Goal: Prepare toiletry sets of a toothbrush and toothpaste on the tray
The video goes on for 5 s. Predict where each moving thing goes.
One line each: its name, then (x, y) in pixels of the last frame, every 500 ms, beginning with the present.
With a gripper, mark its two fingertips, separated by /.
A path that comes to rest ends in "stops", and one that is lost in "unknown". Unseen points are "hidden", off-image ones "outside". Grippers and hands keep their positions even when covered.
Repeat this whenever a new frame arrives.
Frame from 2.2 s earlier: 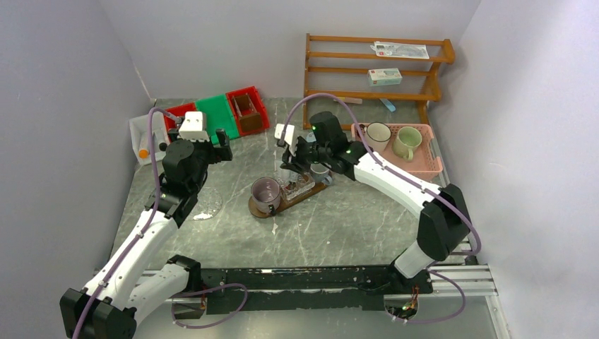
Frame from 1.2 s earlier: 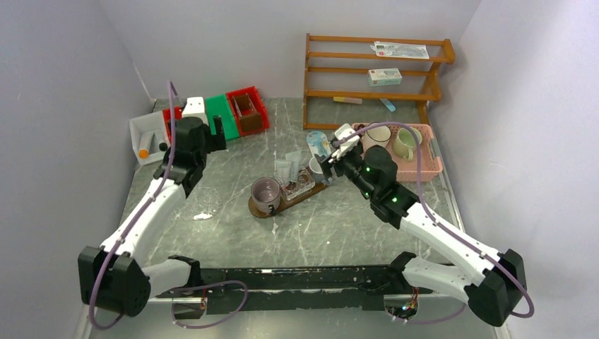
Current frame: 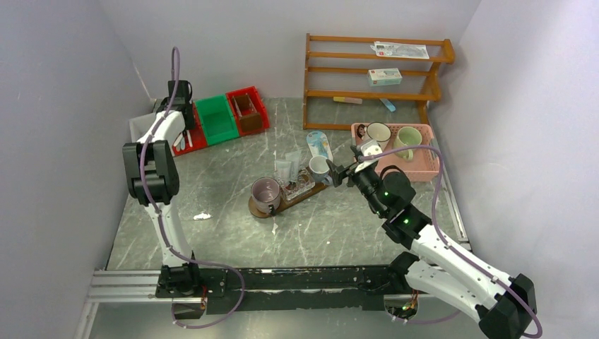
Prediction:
white toothbrush: (189, 138) (192, 137) (191, 137) (192, 137) (192, 137) (192, 138) (191, 138) (194, 134) (204, 122) (216, 112) (256, 126)
robot's left gripper: (177, 127)/(187, 127) (181, 132)/(189, 132) (183, 134)/(188, 134) (183, 132)/(185, 132) (182, 131)/(186, 131) (182, 133)/(186, 133) (182, 137)/(185, 137) (178, 130)/(181, 130) (175, 114)/(179, 114) (215, 114)/(218, 115) (252, 136)/(254, 138)
robot's right gripper: (327, 159)/(350, 146) (326, 160)/(348, 146) (324, 161)/(346, 147) (324, 161)/(346, 147) (323, 162)/(345, 148) (323, 162)/(345, 148) (323, 162)/(344, 148) (323, 163)/(345, 149) (324, 162)/(347, 149) (323, 164)/(346, 150) (316, 170)/(336, 150)

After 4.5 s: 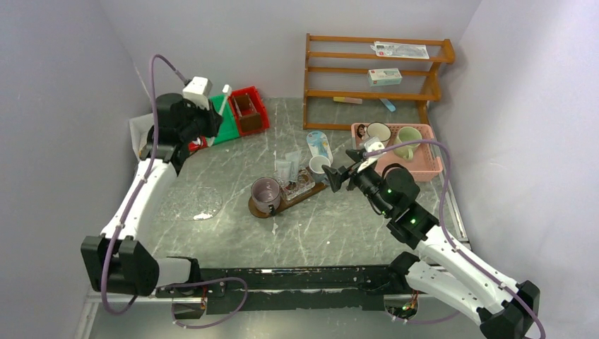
white toothbrush: (220, 114) (260, 127) (274, 153) (280, 171) (280, 178) (280, 173) (294, 157) (317, 149) (324, 163) (323, 170) (320, 172)
robot's left gripper: (220, 118)/(223, 118) (254, 138)/(256, 140) (266, 160)/(267, 163) (273, 175)/(273, 179) (274, 180)/(274, 184) (270, 171)/(272, 184) (250, 142)/(264, 162) (220, 130)/(246, 142) (200, 131)/(231, 136) stops
robot's right gripper: (323, 165)/(345, 150) (315, 171)/(334, 150) (299, 173)/(311, 147) (294, 179)/(298, 154) (295, 180)/(296, 170) (298, 178)/(298, 173) (319, 153)/(321, 150) (341, 151)/(343, 149) (343, 163)/(345, 161) (340, 168)/(342, 165) (336, 169)/(338, 167)

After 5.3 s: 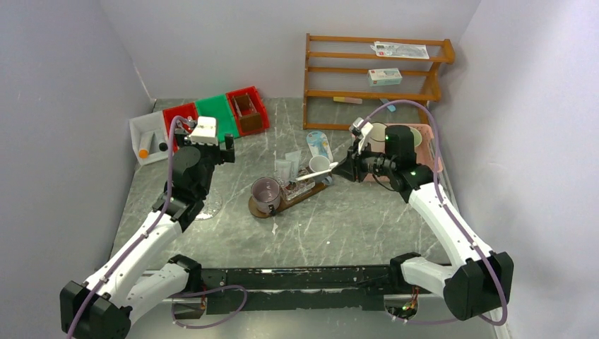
white toothbrush: (317, 173) (313, 176) (309, 178) stops
robot's left gripper: (197, 132)/(228, 135) (197, 132)/(228, 135) (196, 132)/(227, 135) (196, 132)/(227, 135) (196, 131)/(227, 135) (196, 131)/(227, 135) (198, 132)/(229, 136) (185, 128)/(214, 126) (178, 134)/(200, 123) (181, 139)/(193, 131) (185, 138)/(193, 132)
robot's right gripper: (333, 170)/(335, 167) (327, 170)/(329, 168) (321, 174)/(323, 172) (317, 175)/(320, 173) (316, 176)/(318, 173) (314, 177)/(320, 170) (317, 174)/(329, 159) (331, 169)/(352, 152) (345, 164)/(372, 151) (351, 160)/(381, 150) (351, 160)/(381, 150)

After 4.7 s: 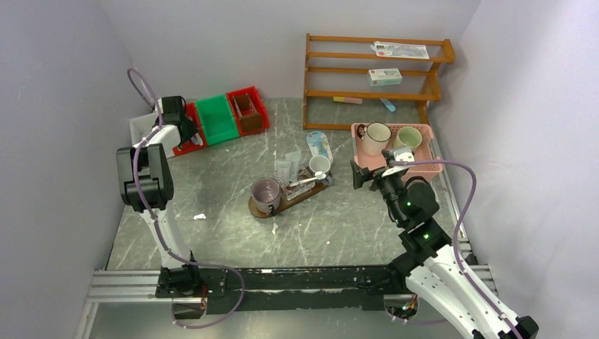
light blue toothbrush: (187, 133) (187, 133) (183, 129) (197, 123) (223, 116) (243, 131) (262, 153) (272, 176) (276, 190) stops
robot's left gripper: (184, 139)/(193, 132) (189, 139)/(193, 136) (184, 127)/(187, 125) (183, 121)/(186, 119) (219, 126)/(222, 126) (240, 143)/(243, 145) (257, 161)/(259, 164) (266, 181)/(267, 185) (271, 192)/(272, 196) (273, 194)/(273, 199) (274, 196)/(274, 200)
robot's right gripper: (352, 160)/(382, 150) (351, 160)/(381, 150) (349, 161)/(378, 151) (345, 163)/(373, 150) (339, 165)/(366, 149) (326, 166)/(348, 147) (299, 166)/(314, 144) (290, 179)/(297, 150) (294, 193)/(294, 165) (294, 196)/(291, 179) (293, 191)/(293, 187)

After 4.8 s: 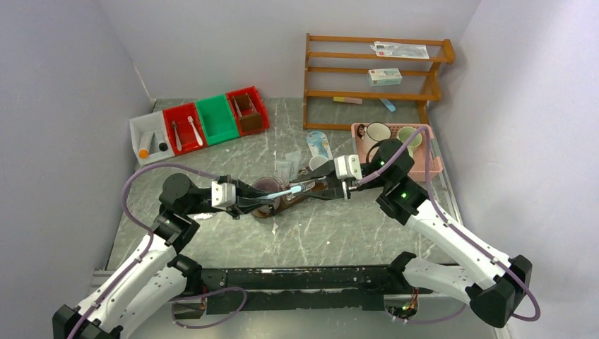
light blue toothbrush: (278, 194) (281, 188) (284, 184) (288, 186) (289, 190) hidden hidden hidden hidden (290, 192) (291, 192)
robot's left gripper: (274, 196)/(274, 200) (270, 183)/(273, 201) (247, 156)/(264, 177) (211, 142)/(240, 153) (199, 144)/(230, 149) stops
robot's right gripper: (294, 194)/(292, 183) (295, 187)/(295, 184) (300, 179)/(300, 175) (293, 188)/(294, 184) stops

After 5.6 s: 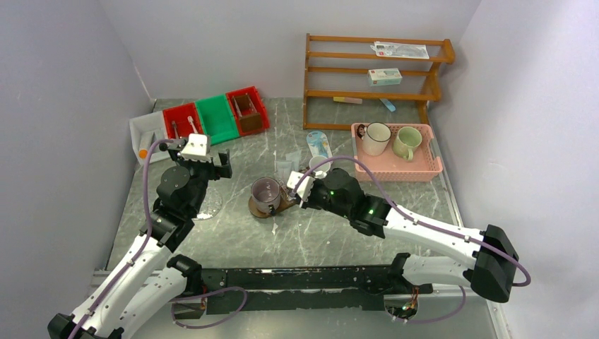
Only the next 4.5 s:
white mug with dark rim: (376, 138) (376, 138) (376, 138) (376, 138) (376, 138) (376, 138) (376, 138) (376, 140) (376, 132) (364, 120)
robot's left gripper: (196, 144)/(227, 148) (195, 144)/(227, 148) (195, 146)/(226, 150) (191, 146)/(223, 149) (191, 146)/(222, 149) (193, 146)/(224, 149) (195, 146)/(226, 150) (197, 146)/(228, 150) (206, 145)/(235, 152) (222, 129)/(250, 139)
robot's right gripper: (296, 190)/(299, 182) (295, 191)/(301, 176) (293, 178)/(306, 156) (316, 147)/(342, 132) (357, 115)/(385, 120) (380, 118)/(400, 132) (381, 134)/(393, 143) (387, 142)/(388, 143) (393, 135)/(395, 136) (382, 116)/(383, 117)

